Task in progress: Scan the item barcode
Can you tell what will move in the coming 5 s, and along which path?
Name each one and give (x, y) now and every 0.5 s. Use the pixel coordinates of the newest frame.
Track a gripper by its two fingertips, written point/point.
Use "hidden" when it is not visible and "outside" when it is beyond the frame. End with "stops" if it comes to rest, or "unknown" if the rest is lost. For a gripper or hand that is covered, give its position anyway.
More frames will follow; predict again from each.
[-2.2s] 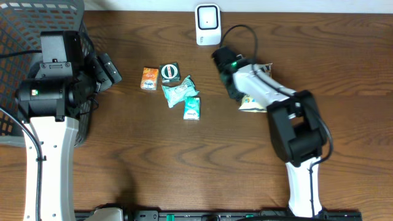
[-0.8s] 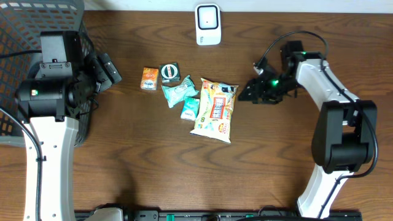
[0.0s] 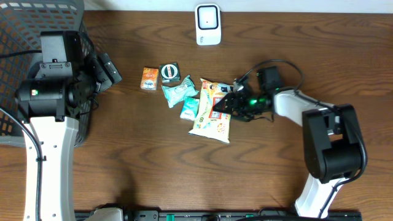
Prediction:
yellow and white snack bag: (214, 110) (206, 109) (260, 98) (279, 94) (276, 94) (273, 95) (271, 88) (278, 71) (241, 93) (230, 112) (230, 112)
small teal tissue pack: (190, 109) (180, 109) stops
robot's right gripper: (213, 110)/(224, 116) (212, 113)/(212, 113) (265, 80)/(265, 80) (264, 88)/(274, 87) (292, 80)/(317, 88) (279, 90)/(288, 98) (269, 96)/(269, 96) (280, 75)/(280, 75) (246, 99)/(248, 97) (210, 108)/(233, 94) (243, 89)/(267, 84)

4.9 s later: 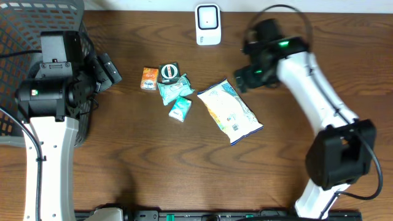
yellow and white snack bag: (230, 112) (230, 112) (216, 105) (210, 105) (210, 106) (209, 108) (223, 73) (223, 35) stops
small teal tissue pack: (180, 109) (180, 109) (178, 110) (175, 112) stops
robot's right gripper: (239, 87)/(265, 79) (237, 115)/(252, 116) (231, 113)/(231, 113) (227, 87)/(233, 86) (209, 93)/(224, 86) (207, 106)/(207, 106) (223, 71)/(223, 71) (223, 26)/(223, 26) (223, 27)/(223, 27) stops

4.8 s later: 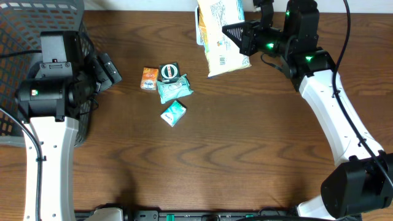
yellow and white snack bag: (223, 34) (223, 34) (236, 45) (247, 58) (252, 77) (257, 83) (257, 83) (258, 83) (264, 84) (263, 87) (238, 94)
robot's right gripper: (225, 29)/(225, 29) (225, 30)/(225, 30) (228, 34)/(228, 34) (257, 51)/(257, 51) (243, 76)/(251, 68) (211, 94)/(224, 78) (232, 84)/(251, 70) (232, 80)/(253, 68) (251, 78)/(260, 73) (249, 78)/(249, 78) (231, 79)/(231, 79)

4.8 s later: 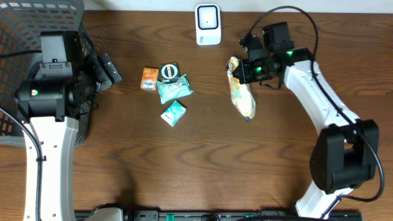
yellow and white snack bag: (241, 88) (234, 102) (232, 105) (232, 106) (230, 103) (211, 98) (219, 100) (230, 102) (234, 102) stops
robot's right gripper: (234, 74)/(234, 74) (239, 84)/(243, 84) (227, 97)/(254, 90) (218, 117)/(245, 110) (231, 116)/(240, 115) (213, 107)/(215, 106) (214, 113)/(218, 113) (250, 93)/(257, 96) (241, 86)/(255, 86) (226, 101)/(251, 93) (223, 105)/(239, 101)

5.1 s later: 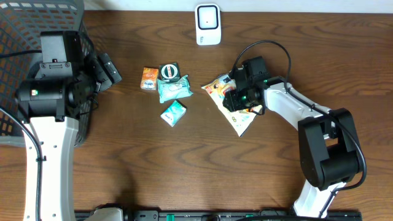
yellow and white snack bag: (233, 103) (229, 72) (226, 21) (209, 6) (209, 14) (250, 21) (291, 28) (332, 36) stops
robot's right gripper: (225, 104)/(236, 102) (227, 68)/(227, 68) (226, 10)/(226, 10) outside (210, 5)/(210, 5) (213, 3)/(213, 3) (293, 5)/(295, 5) (306, 28)/(329, 34) (239, 52)/(258, 56) (180, 86)/(200, 79) (167, 90)/(194, 84)

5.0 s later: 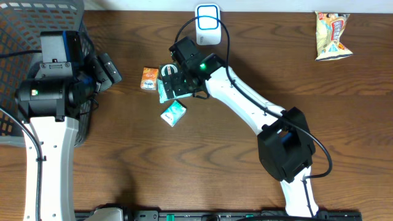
mint green wipes packet: (174, 89) (174, 89) (174, 89) (174, 89) (196, 85) hidden hidden hidden (207, 83) (208, 81) (209, 80)
robot's right gripper: (167, 90)/(194, 84) (166, 91)/(193, 84) (173, 84)/(187, 81) (175, 88)/(181, 87) (206, 85)/(213, 84) (193, 81)/(205, 79) (195, 98)/(195, 98) (226, 103)/(226, 103) (204, 78)/(223, 75) (187, 83)/(209, 74) (194, 89)/(213, 79)

